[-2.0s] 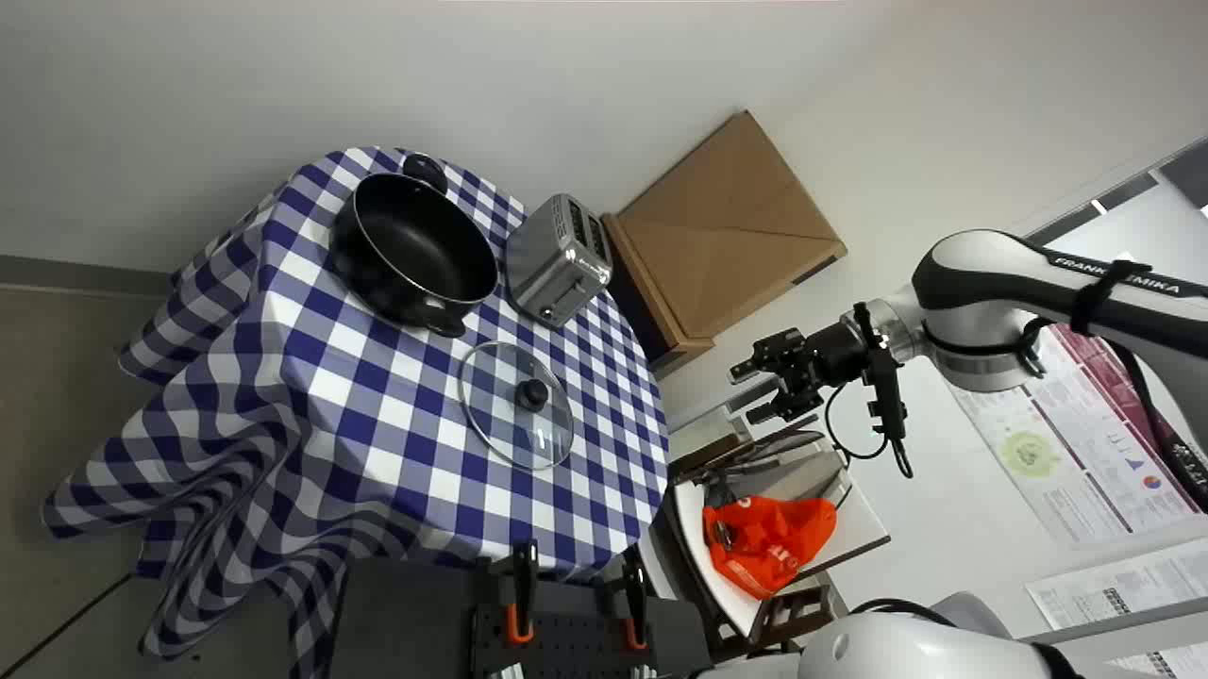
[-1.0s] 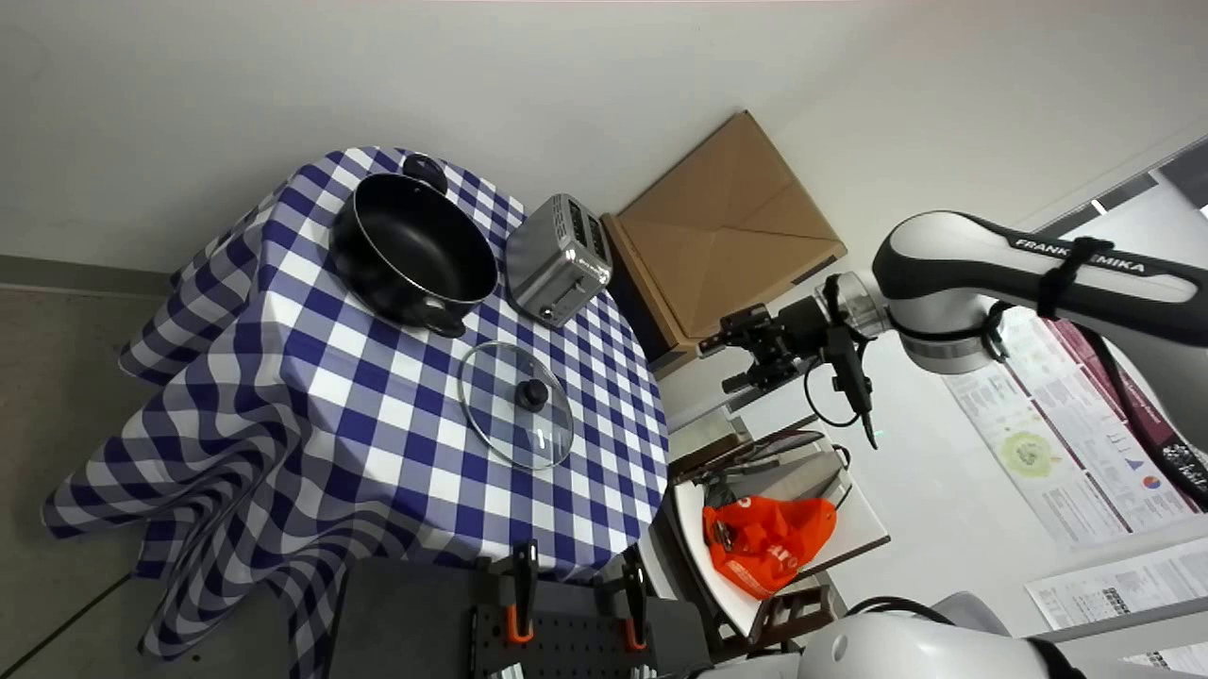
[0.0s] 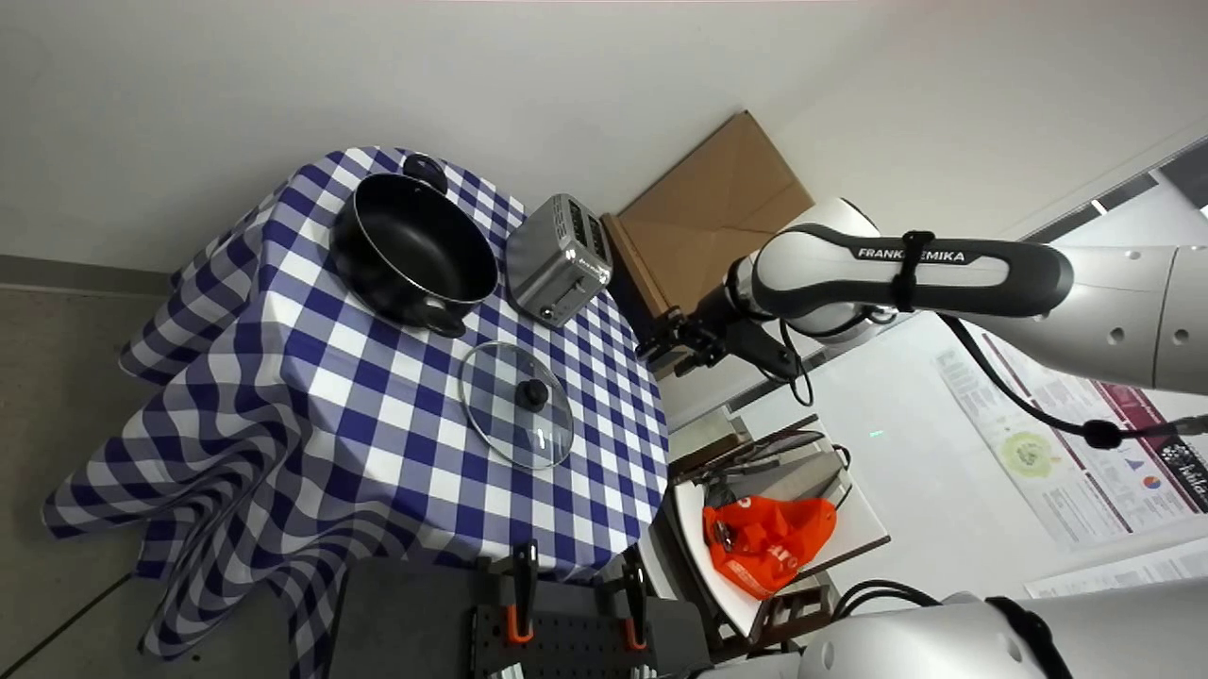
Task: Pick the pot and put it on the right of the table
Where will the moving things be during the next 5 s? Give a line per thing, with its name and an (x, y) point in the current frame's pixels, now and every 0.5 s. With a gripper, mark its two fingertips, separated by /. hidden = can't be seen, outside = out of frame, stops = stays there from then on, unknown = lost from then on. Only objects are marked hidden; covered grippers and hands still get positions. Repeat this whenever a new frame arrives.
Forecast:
gripper: (676, 371)/(639, 357) (681, 337)/(650, 326) (640, 324)/(610, 320) (583, 289)/(546, 284) (573, 283)/(533, 274) (581, 296)/(540, 279) (569, 313)/(531, 282) (523, 274)/(492, 229) (514, 284)/(488, 240) (504, 292)/(480, 256) (478, 296)/(469, 284)

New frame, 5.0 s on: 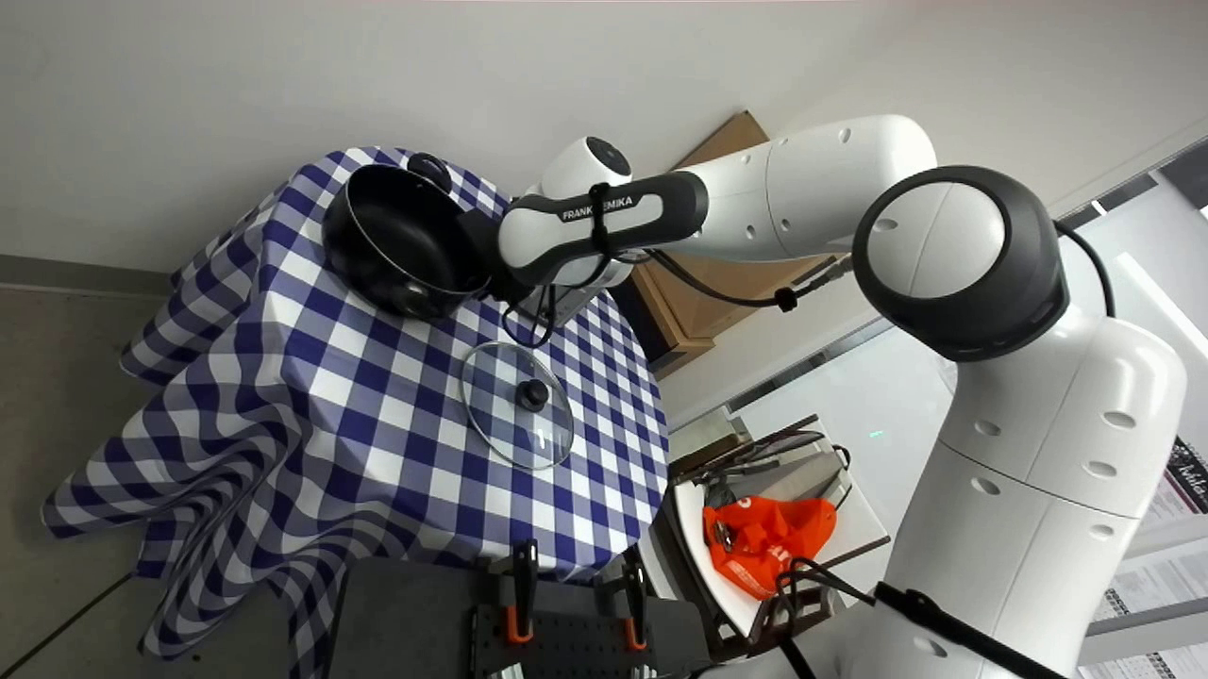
black pot: (406, 240) (403, 231) (404, 216) (451, 163) (526, 86) (618, 68) (692, 144) (713, 245) (709, 324) (680, 357) (665, 369)
gripper: (478, 296)/(469, 284) (458, 296)/(456, 294) (459, 292)/(458, 290) (482, 233)/(480, 231) (556, 155)/(555, 153) (647, 142)/(647, 140) (715, 204)/(714, 202) (724, 299)/(724, 297) (714, 373)/(714, 371) (685, 409)/(685, 408) (647, 415)/(647, 414)

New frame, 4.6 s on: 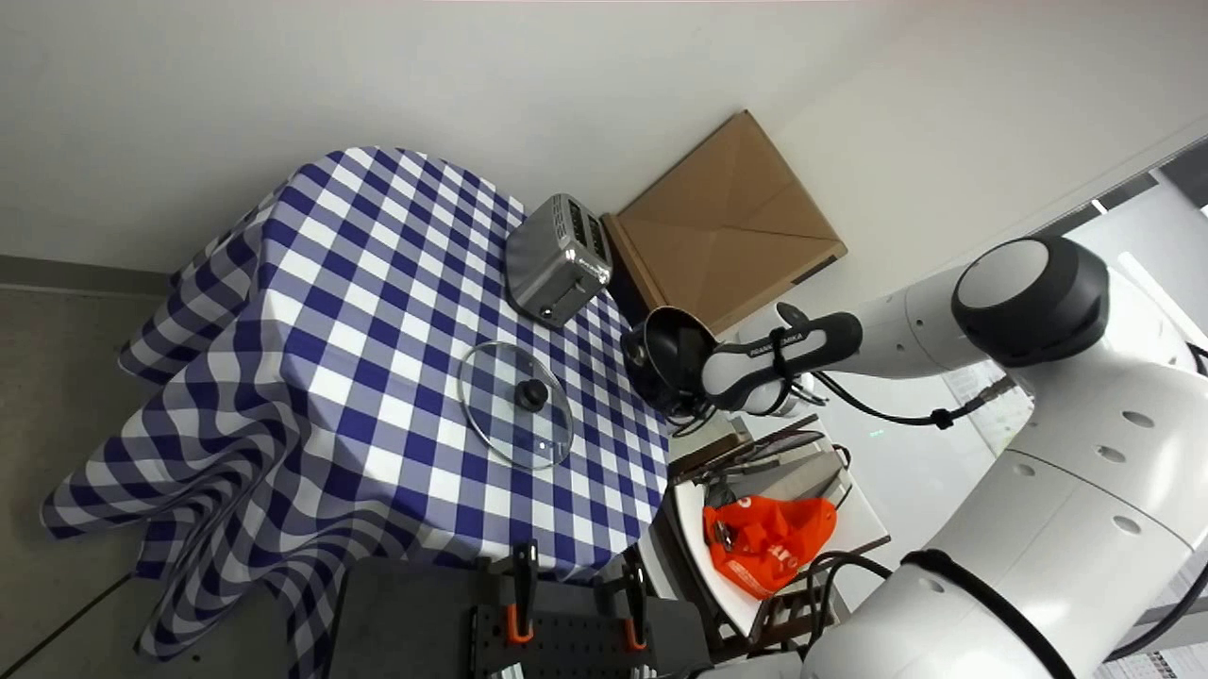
black pot: (674, 362) (662, 371) (651, 380) (643, 387) stops
gripper: (676, 410)/(676, 408) (645, 417)/(645, 416) (646, 428)/(647, 426) (643, 435)/(644, 433) (650, 434)/(650, 423) (668, 410)/(668, 379) (666, 356)/(659, 315) (628, 308)/(610, 259) (661, 316)/(628, 273) (693, 291)/(657, 255) unknown

